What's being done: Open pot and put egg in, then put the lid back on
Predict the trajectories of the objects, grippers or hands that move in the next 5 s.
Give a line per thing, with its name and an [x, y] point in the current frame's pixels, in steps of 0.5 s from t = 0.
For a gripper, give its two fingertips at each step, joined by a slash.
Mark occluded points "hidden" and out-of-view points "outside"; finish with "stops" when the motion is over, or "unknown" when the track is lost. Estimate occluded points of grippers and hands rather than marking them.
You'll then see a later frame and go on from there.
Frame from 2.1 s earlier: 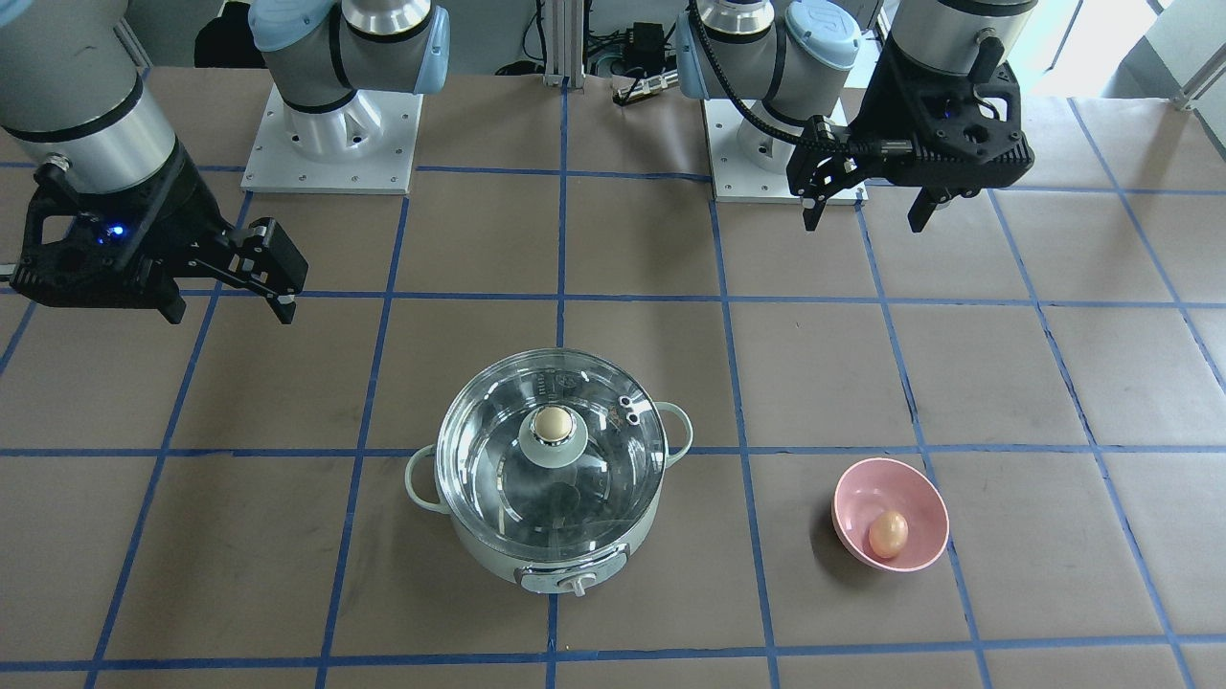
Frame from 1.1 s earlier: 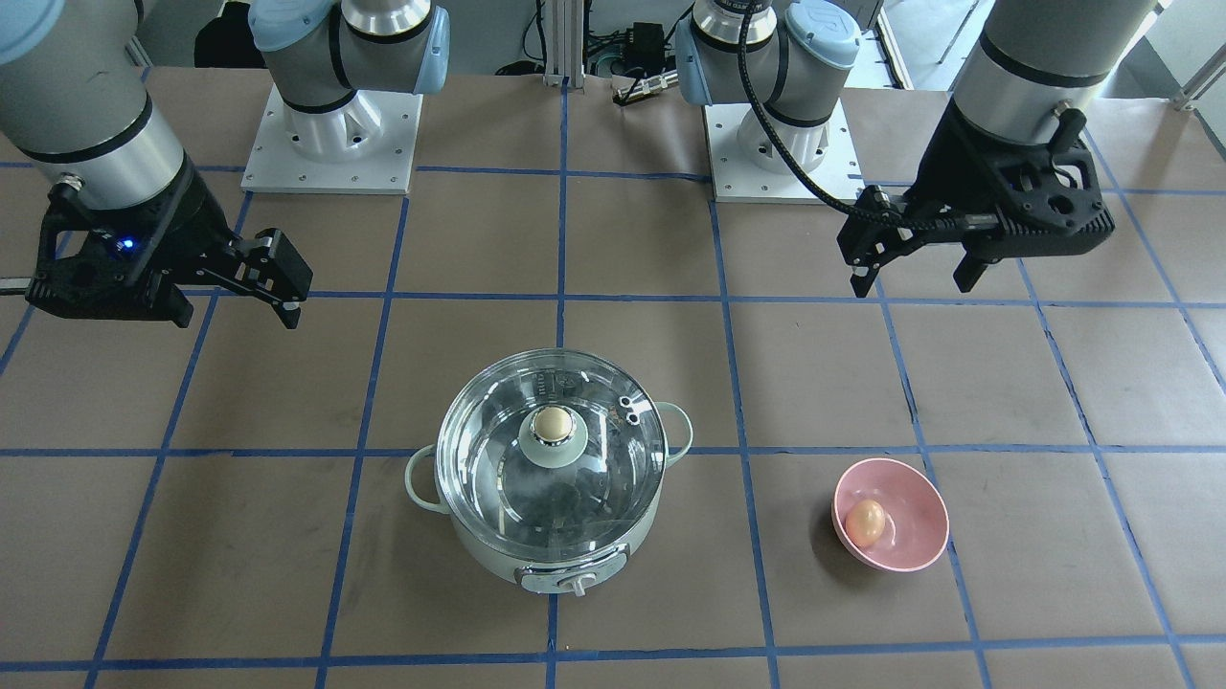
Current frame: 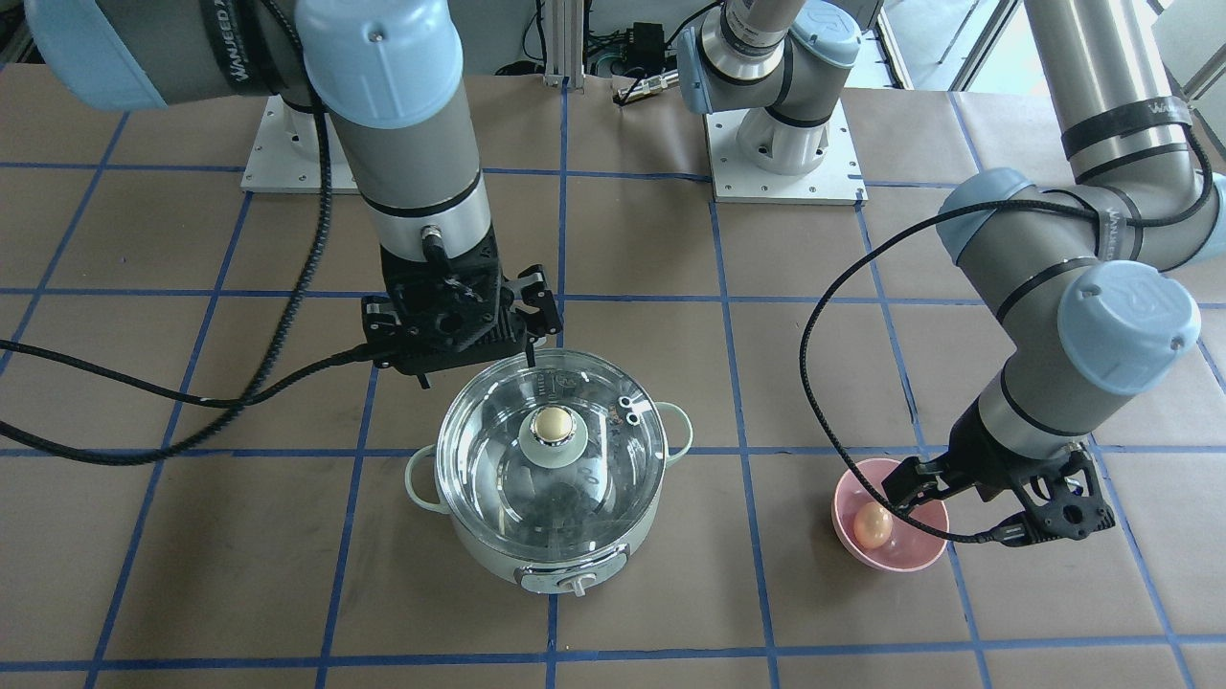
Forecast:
glass pot lid: [552, 452] [552, 452] [552, 452] [552, 452] [552, 452] [554, 451] [529, 451] [403, 461] [245, 481] [198, 491] [156, 500]
robot's left gripper: [980, 493]/[903, 508] [945, 498]/[875, 513] [924, 495]/[857, 509] [909, 492]/[852, 504] [901, 495]/[851, 505] [901, 496]/[847, 507] [907, 500]/[848, 511] [905, 501]/[846, 513] [905, 507]/[846, 519] [899, 508]/[843, 520] [886, 512]/[854, 518]
robot's right gripper: [525, 362]/[429, 380] [588, 382]/[503, 402] [595, 394]/[513, 414] [597, 411]/[517, 432] [594, 414]/[520, 434] [580, 420]/[537, 432] [573, 409]/[527, 421] [424, 417]/[370, 429] [261, 437]/[203, 448] [202, 447]/[143, 461] [180, 463]/[122, 478]

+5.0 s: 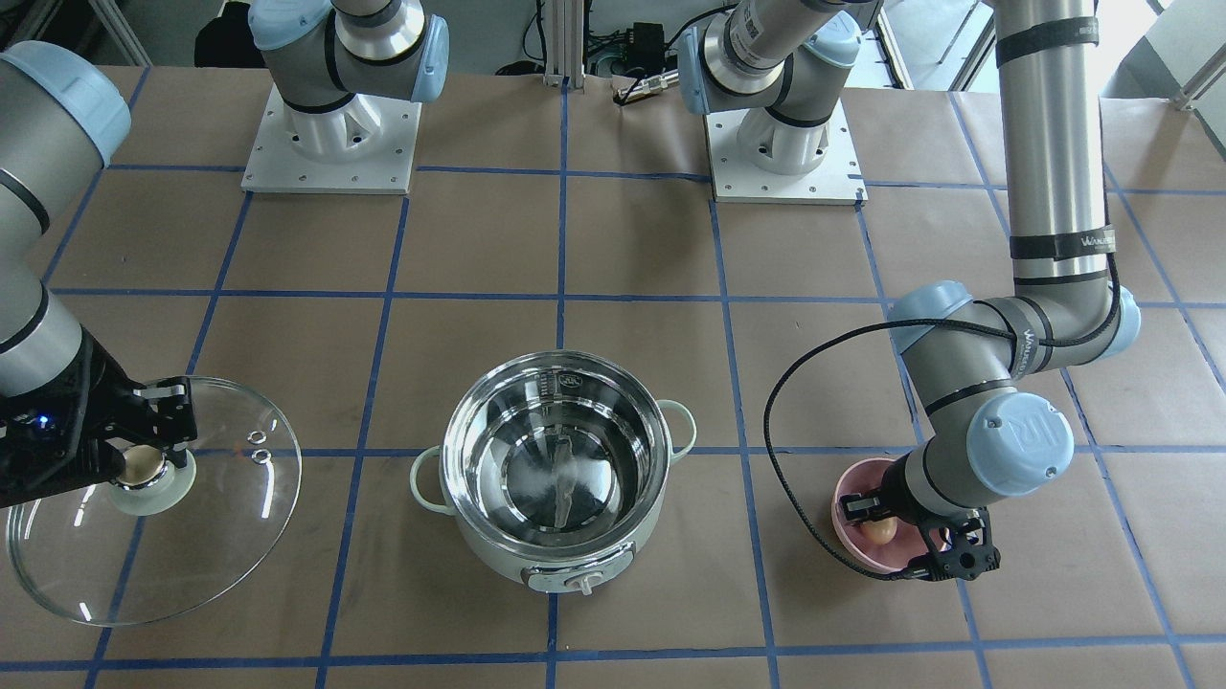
glass pot lid: [155, 500] [161, 500] [163, 503] [164, 507] [165, 512] [165, 513] [166, 514] [170, 517] [172, 519] [172, 520] [193, 510]
brown egg: [877, 528] [899, 525] [847, 493] [772, 451] [697, 409] [622, 434] [568, 469] [565, 484] [561, 490] [552, 490] [539, 495]
robot's left gripper: [886, 512]/[853, 518] [902, 511]/[869, 518] [930, 474]/[894, 483] [886, 430]/[846, 442] [721, 401]/[679, 409] [617, 427]/[575, 433] [584, 463]/[544, 469] [579, 473]/[540, 480] [580, 469]/[542, 475] [581, 471]/[541, 478] [605, 438]/[527, 447]
robot's right gripper: [180, 462]/[122, 477] [185, 463]/[129, 477] [186, 467]/[131, 482] [188, 473]/[133, 488] [189, 478]/[134, 493] [187, 476]/[133, 492] [189, 479]/[135, 495] stops

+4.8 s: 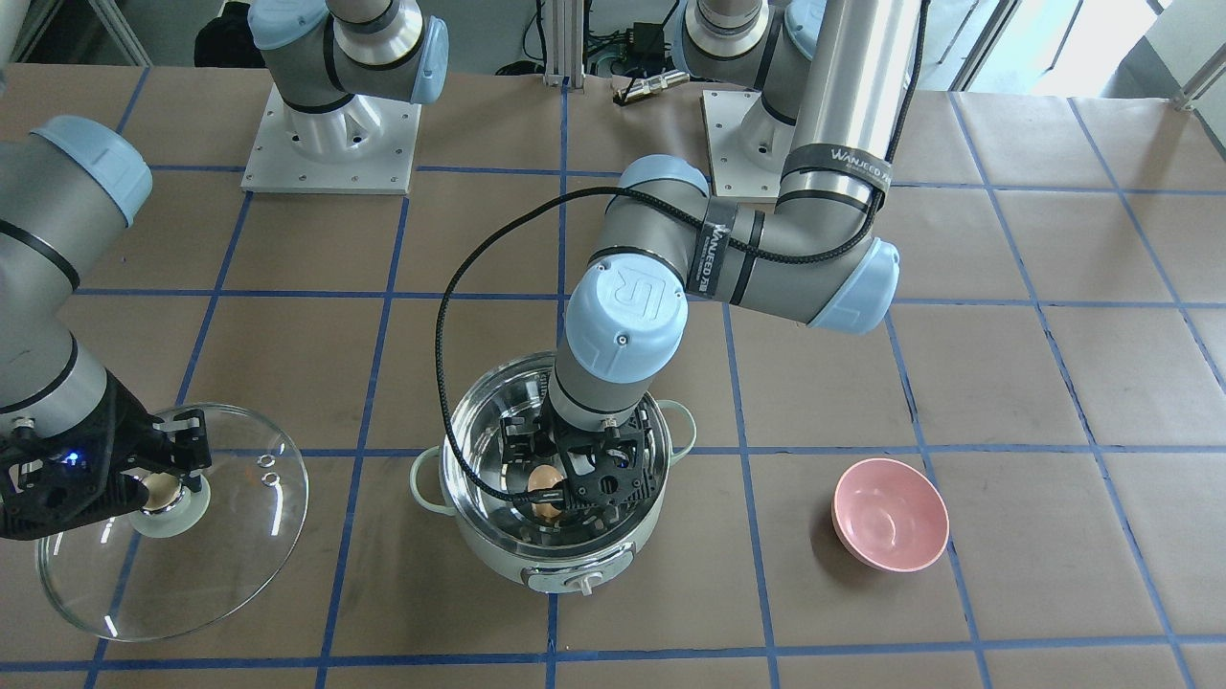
glass pot lid: [172, 521] [237, 486] [329, 453] [493, 423] [518, 430] [542, 437] [555, 443] stops
brown egg: [546, 490] [524, 505] [508, 516] stops
robot's left gripper: [595, 457]/[530, 466] [650, 407]/[562, 414] [828, 405]/[739, 417] [911, 388]/[824, 401] [934, 387]/[845, 400] [951, 391]/[862, 402] [931, 353]/[834, 361] [909, 332]/[810, 337] stops
robot's right gripper: [194, 487]/[141, 502] [187, 469]/[130, 482] [371, 406]/[315, 415] [520, 383]/[469, 392] [567, 391]/[520, 401] [573, 399]/[529, 408] [579, 402]/[535, 412] [581, 409]/[538, 419] [579, 412]/[536, 422] [581, 419]/[537, 429] [582, 423]/[538, 433]

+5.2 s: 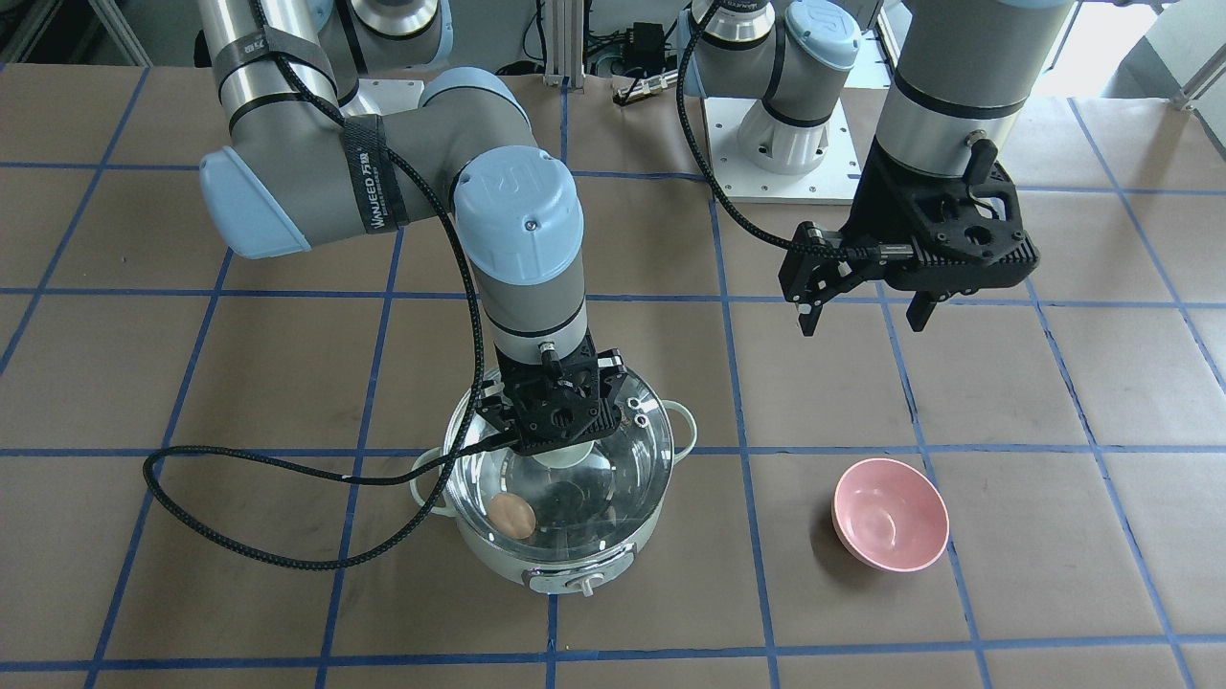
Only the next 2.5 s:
robot's left gripper: [907, 326]/[809, 331] [907, 326]/[809, 331] [907, 326]/[808, 331] [907, 323]/[808, 328] [907, 307]/[808, 311] [908, 279]/[809, 283]
robot's right gripper: [582, 423]/[538, 434] [593, 415]/[523, 435] [573, 380]/[486, 401] [336, 382]/[233, 378] [254, 361]/[149, 347] [326, 351]/[226, 346]

